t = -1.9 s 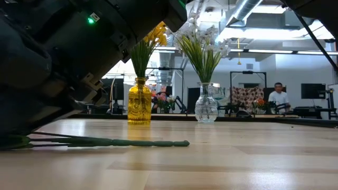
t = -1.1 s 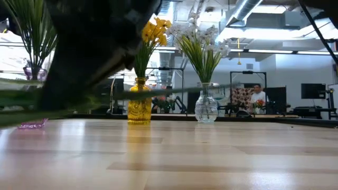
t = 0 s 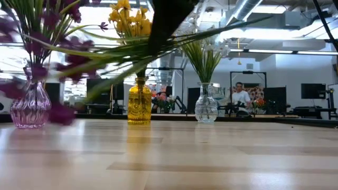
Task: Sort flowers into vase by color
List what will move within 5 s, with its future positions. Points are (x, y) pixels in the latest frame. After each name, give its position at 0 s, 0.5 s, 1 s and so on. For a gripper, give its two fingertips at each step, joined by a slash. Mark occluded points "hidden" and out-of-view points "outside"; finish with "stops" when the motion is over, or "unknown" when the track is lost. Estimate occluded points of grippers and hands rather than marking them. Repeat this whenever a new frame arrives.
purple flower bunch: (119, 57) (155, 43) (177, 29) (177, 16) (175, 16) (172, 15) (165, 13) (154, 13) (149, 13) (154, 13) (162, 13)
robot's left gripper: (89, 3)/outside outside outside outside outside outside outside outside outside outside outside
robot's right gripper: (152, 55)/(152, 55) (188, 48)/(188, 47) (188, 27)/(188, 28) outside outside outside outside outside outside outside outside

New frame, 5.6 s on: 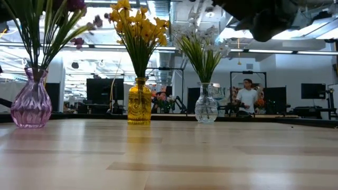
purple flower bunch: (172, 13) (180, 15) (179, 14) (176, 13) (176, 13) (176, 13) (175, 13) (175, 13) (156, 11) (69, 11) (45, 18)
robot's left gripper: outside outside outside outside (80, 9)/(80, 9) (82, 29)/(82, 29) (88, 47)/(88, 47) (91, 51)/(91, 51) (90, 56)/(90, 56) stops

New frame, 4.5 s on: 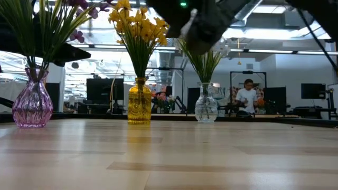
purple flower bunch: (69, 11) (45, 18) (40, 24) (39, 23) (38, 20) (38, 17) (36, 18) (35, 18) (35, 18) (31, 18) (30, 18)
robot's left gripper: (90, 56)/(90, 56) (90, 55)/(90, 55) (91, 50)/(91, 50) (91, 50)/(91, 50) (91, 50)/(91, 50) (91, 50)/(91, 50) (91, 50)/(91, 50) (91, 50)/(91, 50) (86, 34)/(86, 31) outside outside

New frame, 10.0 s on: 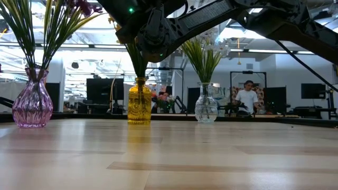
purple flower bunch: (29, 18) (29, 18) (31, 15) (33, 10) (36, 11) (39, 15) (42, 17) (45, 17) (49, 17) (52, 18) (51, 20)
robot's right gripper: outside outside outside outside outside outside outside outside outside (210, 5)/(210, 5) (210, 23)/(210, 23)

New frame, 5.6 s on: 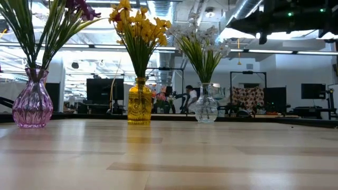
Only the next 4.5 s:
purple flower bunch: (50, 22) (48, 25) (47, 28) (45, 31) (45, 31) (44, 32) stops
robot's right gripper: (230, 25)/(230, 25) (231, 18)/(231, 18) (231, 17)/(231, 18) (231, 17)/(231, 18) (231, 17)/(231, 18) (231, 17)/(231, 17) (231, 17)/(231, 17) (231, 19)/(231, 20) (232, 39)/(232, 39) (244, 58)/(244, 59)

